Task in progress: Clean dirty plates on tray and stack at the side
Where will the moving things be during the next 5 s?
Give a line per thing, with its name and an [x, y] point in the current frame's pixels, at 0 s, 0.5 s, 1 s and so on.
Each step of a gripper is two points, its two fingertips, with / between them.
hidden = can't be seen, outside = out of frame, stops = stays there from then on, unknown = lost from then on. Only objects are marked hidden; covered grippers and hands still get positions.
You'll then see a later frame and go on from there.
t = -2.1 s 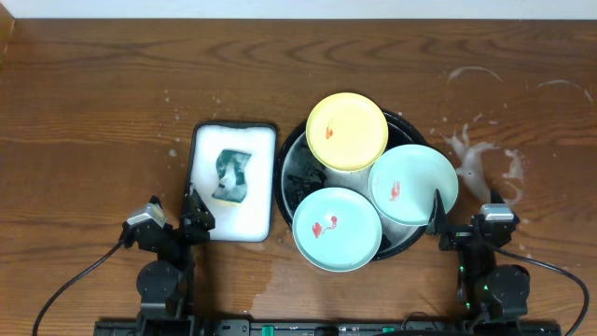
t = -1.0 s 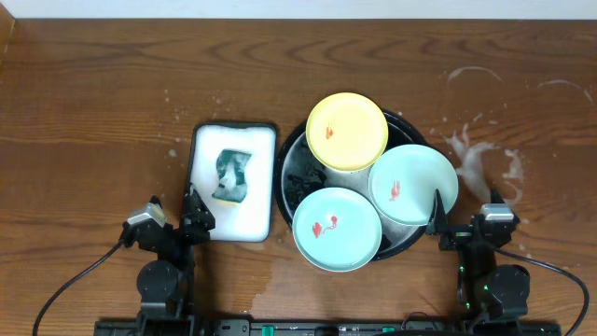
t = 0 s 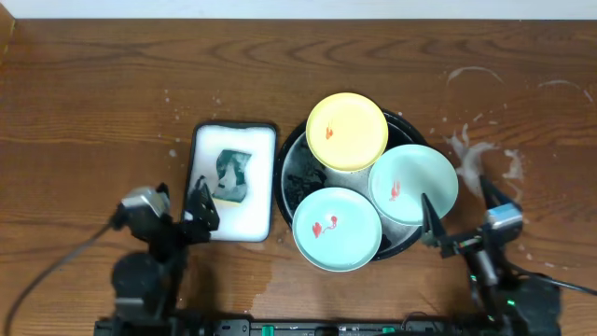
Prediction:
green and yellow sponge: [231, 176] [231, 176] [231, 176] [231, 178] [230, 180] [228, 184] [227, 187] [226, 190] [224, 179] [233, 155] [258, 140]
yellow plate: [347, 132] [347, 132] [347, 132] [347, 132] [347, 132] [347, 132] [347, 132] [347, 132] [347, 132] [345, 135] [340, 144]
robot's left gripper: [165, 183]/[201, 175] [165, 159]/[205, 145] [207, 177]/[241, 170] [231, 174]/[234, 174] [210, 172]/[239, 171] [220, 193]/[235, 192] [213, 185]/[238, 184] [220, 186]/[236, 185] [223, 183]/[226, 183] [233, 142]/[236, 142] [253, 131]/[256, 131]
robot's right gripper: [424, 194]/[478, 177] [422, 157]/[474, 146] [394, 157]/[436, 150] [392, 162]/[433, 155] [392, 161]/[433, 154] [392, 161]/[433, 153] [392, 161]/[433, 153] [393, 161]/[434, 154] [406, 147]/[433, 143] [392, 116]/[413, 116] [376, 131]/[376, 131]

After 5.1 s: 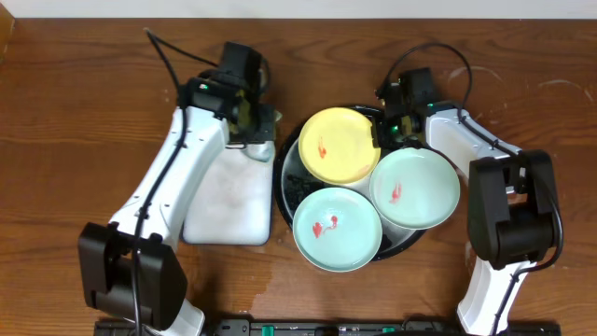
green and yellow sponge: [263, 137] [317, 138] [334, 142] [328, 143] [344, 143] [342, 148] [311, 145] [273, 139] [241, 170] [223, 194] [222, 193]
yellow plate: [340, 146] [341, 147] [342, 147] [342, 147] [345, 147] [342, 148] [341, 148] [341, 147] [354, 139] [364, 133] [363, 131]
robot's left gripper: [262, 128]/[264, 128] [316, 121]/[318, 121] [339, 139]/[341, 138] [314, 137]/[317, 137] [347, 136]/[349, 135] [343, 146]/[345, 146] [307, 138]/[310, 138] [268, 123]/[271, 123] [219, 172]/[222, 171] [206, 183]/[235, 176] [203, 184]/[238, 175]
robot's right gripper: [374, 135]/[374, 135] [381, 143]/[381, 143] [382, 144]/[382, 144] [382, 144]/[382, 144] [386, 146]/[386, 146] [384, 146]/[384, 146] [381, 147]/[381, 147] [381, 149]/[381, 149] [392, 132]/[392, 132] [404, 118]/[404, 118] [389, 118]/[389, 118]

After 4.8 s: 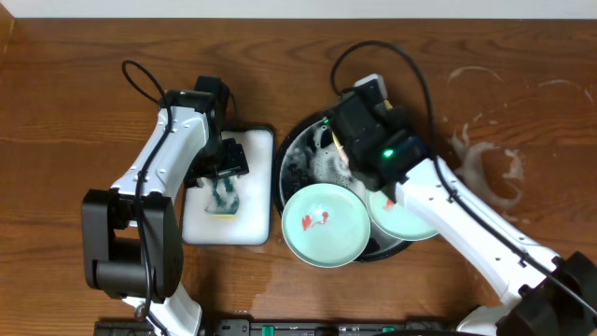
yellow plate: [362, 133] [364, 128] [362, 127] [361, 127] [359, 126] [359, 126] [360, 127] [373, 132] [487, 131] [512, 157] [513, 164]
robot's right gripper: [396, 116]/[396, 116] [390, 116]/[390, 116] [383, 119]/[383, 119] [378, 108]/[378, 108] [378, 108]/[378, 108] [378, 108]/[378, 108] [379, 108]/[379, 108] [402, 125]/[402, 125] [548, 140]/[548, 140] [554, 178]/[562, 189] [513, 140]/[535, 156]

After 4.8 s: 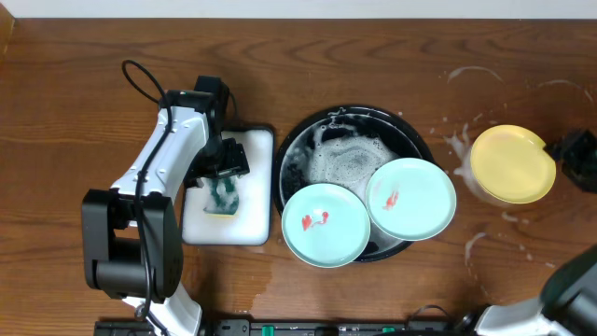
mint green plate: [410, 199] [410, 199] [411, 190] [379, 147] [368, 157] stops
robot's left gripper: [203, 184]/[238, 175] [203, 184]/[238, 175] [203, 184]/[238, 175] [203, 184]/[238, 175] [203, 184]/[238, 175] [203, 184]/[238, 175] [204, 181]/[239, 172] [214, 186]/[229, 182] [205, 190]/[230, 185] [218, 196]/[230, 193] [208, 188]/[235, 182]
robot's right gripper: [549, 148]/[566, 167] [459, 174]/[486, 183] [453, 201]/[453, 201] [420, 154]/[420, 154] [403, 161]/[413, 163] [405, 147]/[418, 147] [410, 161]/[410, 161] stops

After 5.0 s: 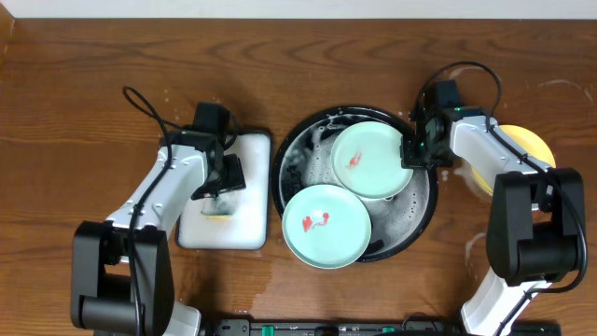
green and yellow sponge: [218, 199] [215, 198] [260, 180] [316, 157] [349, 161] [348, 165] [360, 169] [354, 166] [356, 167] [359, 172] [351, 160]
mint green plate: [372, 160] [372, 160] [369, 162] [365, 164] [362, 166] stops
mint green plate: [326, 227] [326, 227] [324, 230] [322, 233] [320, 235] [319, 234] [318, 233] [318, 233] [317, 233] [317, 233] [315, 228]
robot's left gripper: [208, 188]/[235, 182] [215, 191]/[223, 190] [222, 167]/[225, 166] [317, 122]/[320, 123] [364, 163]/[367, 163] [332, 150]/[335, 151] [374, 156]/[376, 155] [347, 158]/[350, 158] [343, 149]/[345, 149] [367, 172]/[370, 172] [340, 136]/[342, 137]
robot's right gripper: [411, 163]/[411, 163] [411, 163]/[411, 163] [411, 163]/[411, 163] [399, 162]/[399, 162] stops

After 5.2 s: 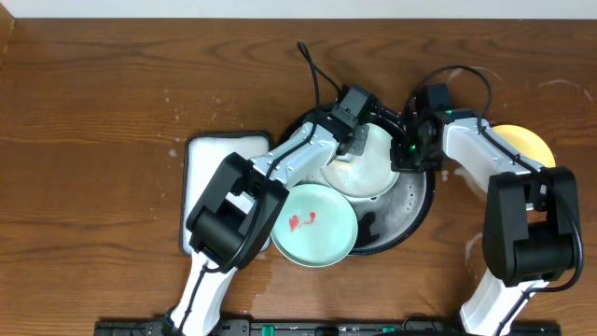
green and yellow sponge: [348, 151] [361, 154] [350, 155] [301, 164] [239, 180] [229, 193] [230, 203] stops
mint green plate: [359, 161] [360, 161] [359, 160] [358, 160] [358, 160] [366, 160] [371, 161] [362, 166] [360, 163] [379, 138] [385, 127]
robot's left gripper: [344, 130]/[347, 131] [376, 135]/[379, 135] [337, 136]/[340, 137] [319, 113]/[322, 114] [231, 154]/[235, 154] [212, 190]/[243, 184] stops
robot's right gripper: [398, 167]/[398, 167] [398, 167]/[398, 167] [397, 166]/[397, 166] [397, 166]/[397, 166] [396, 164]/[396, 164] [404, 148]/[404, 148] [407, 145]/[407, 145] [391, 163]/[402, 162] [394, 162]/[394, 162] [425, 127]/[425, 127] [412, 117]/[412, 117]

